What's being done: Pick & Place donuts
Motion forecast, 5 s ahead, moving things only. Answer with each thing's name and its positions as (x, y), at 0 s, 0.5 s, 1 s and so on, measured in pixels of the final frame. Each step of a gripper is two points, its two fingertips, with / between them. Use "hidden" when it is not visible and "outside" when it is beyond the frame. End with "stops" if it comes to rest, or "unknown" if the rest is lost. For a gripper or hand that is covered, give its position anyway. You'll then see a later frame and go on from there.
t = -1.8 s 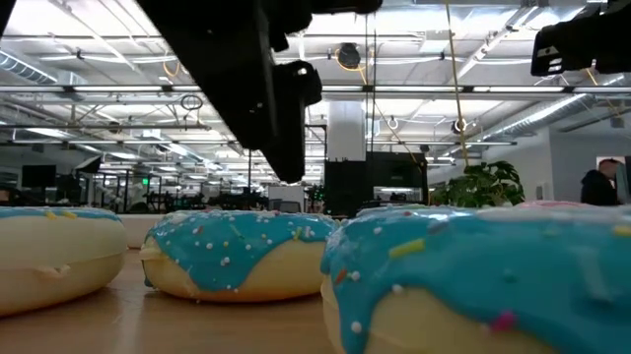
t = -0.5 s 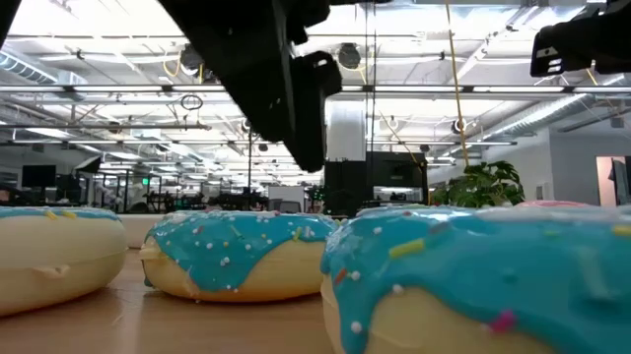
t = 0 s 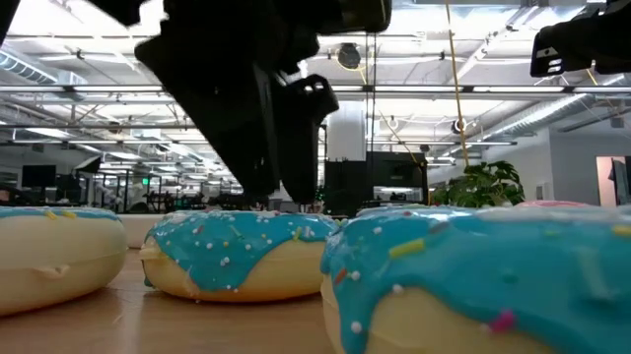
blue frosted donut with sprinkles: (244, 256) (244, 256) (263, 237) (329, 139) (423, 96) (453, 156) (475, 184) (482, 209) (486, 212) (486, 204) (499, 209)
robot's left gripper: (312, 207)/(270, 203) (305, 241)/(261, 250) (311, 287)/(281, 298) (338, 161)/(336, 159) (438, 98)/(439, 97) (484, 154)/(485, 153) (484, 190)/(485, 190) (487, 218)/(489, 217) (486, 221)/(493, 220) (482, 209)/(496, 211) (482, 207)/(502, 204)
robot's right gripper: (553, 47)/(553, 47) (553, 47)/(553, 47) (553, 47)/(553, 47) (553, 47)/(553, 47) (551, 46)/(551, 46) (521, 58)/(521, 58) stops

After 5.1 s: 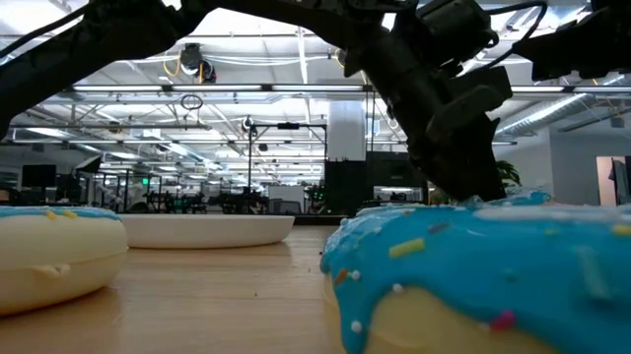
robot's left gripper: (482, 205)/(503, 204) (468, 158)/(487, 156) (376, 105)/(374, 99) outside outside outside (184, 46)/(184, 46) (172, 74)/(172, 74) (174, 73)/(174, 73) (178, 66)/(177, 66) (179, 68)/(177, 66)
robot's right gripper: (522, 61)/(522, 61) (522, 62)/(522, 62) (522, 64)/(522, 64) (522, 73)/(522, 73) (522, 78)/(522, 78) (522, 78)/(522, 78) (522, 78)/(522, 78) (515, 47)/(515, 47) (454, 9)/(454, 9) outside (338, 34)/(328, 52)

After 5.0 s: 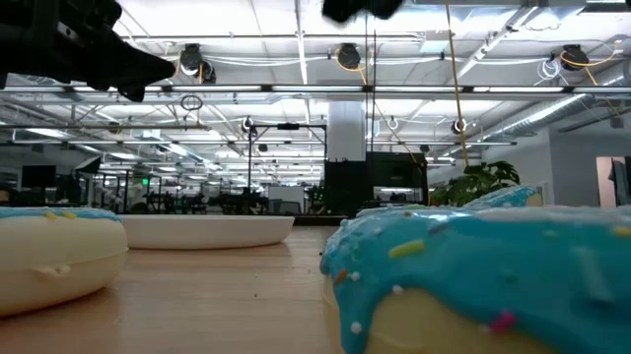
blue frosted donut with sprinkles: (508, 293) (508, 293) (508, 293) (511, 291) (502, 265) (437, 186) (352, 112) (305, 157) (258, 201) (241, 219) (242, 220)
robot's left gripper: (179, 68)/(177, 66) (178, 70)/(176, 68) (177, 73)/(174, 72) (177, 73)/(174, 71) (177, 73)/(174, 71) (177, 74)/(174, 72) (177, 75)/(174, 73) (181, 73)/(179, 72) (183, 76)/(182, 75) stops
robot's right gripper: (338, 34)/(328, 52) (406, 129)/(348, 161) (460, 182)/(372, 199) (460, 271)/(376, 257) outside/(385, 352) (415, 332)/(412, 331) (318, 135)/(318, 136) (255, 157)/(256, 157) (231, 217)/(232, 217) (237, 240)/(239, 240) (238, 229)/(244, 227)

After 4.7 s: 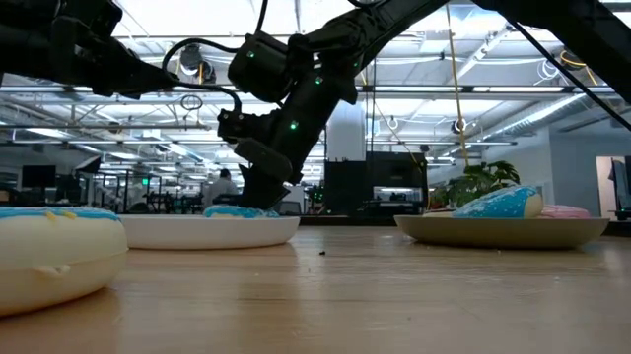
pale donut with blue top: (35, 261) (35, 261) (35, 261) (35, 261) (35, 261) (35, 261) (35, 261) (35, 261) (35, 261) (37, 262) (55, 235)
robot's left gripper: (183, 79)/(181, 78) (183, 79)/(181, 78) (182, 80)/(181, 79) (183, 83)/(181, 82) (184, 90)/(183, 89) stops
robot's right gripper: (238, 242)/(243, 239) (239, 223)/(245, 221) (242, 223)/(251, 220) (254, 120)/(256, 127) (219, 103)/(224, 115) (260, 146)/(259, 146) (220, 89)/(221, 90) outside outside/(37, 105) (24, 241)/(114, 236) (36, 284)/(116, 274)

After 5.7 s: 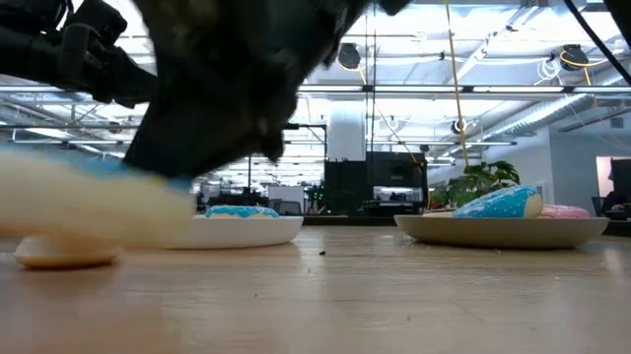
pale donut with blue top: (79, 199) (221, 80) (246, 179) (238, 200) (242, 207) (245, 214) (248, 218) stops
white plate: (203, 231) (203, 231) (203, 231) (204, 231) (207, 231) (211, 231) (214, 231) (216, 232) stops
robot's right gripper: (121, 219)/(124, 220) (242, 93)/(243, 94) (259, 200)/(259, 200) (251, 210)/(251, 210) (262, 237)/(263, 237) (258, 239)/(260, 239) (252, 220)/(261, 221) (255, 199)/(262, 203) (291, 53)/(291, 53) (402, 87)/(402, 87) (468, 77)/(468, 77)

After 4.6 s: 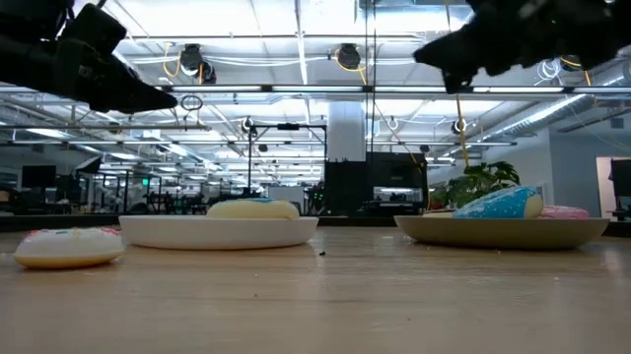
robot's left gripper: (181, 101)/(180, 101) (184, 92)/(184, 91) (183, 86)/(182, 83) (185, 90)/(184, 88) (184, 100)/(184, 98) (163, 97)/(161, 95) (99, 33)/(97, 31) (85, 104)/(67, 98) (101, 151)/(59, 142) (103, 212)/(95, 208) (97, 211)/(81, 206)
robot's right gripper: (415, 70)/(415, 70) (468, 75)/(468, 75) (490, 51)/(490, 51) (491, 66)/(491, 66) (503, 41)/(503, 41) (502, 47)/(502, 47) (503, 49)/(503, 49) (508, 44)/(508, 44) (507, 48)/(507, 48) stops

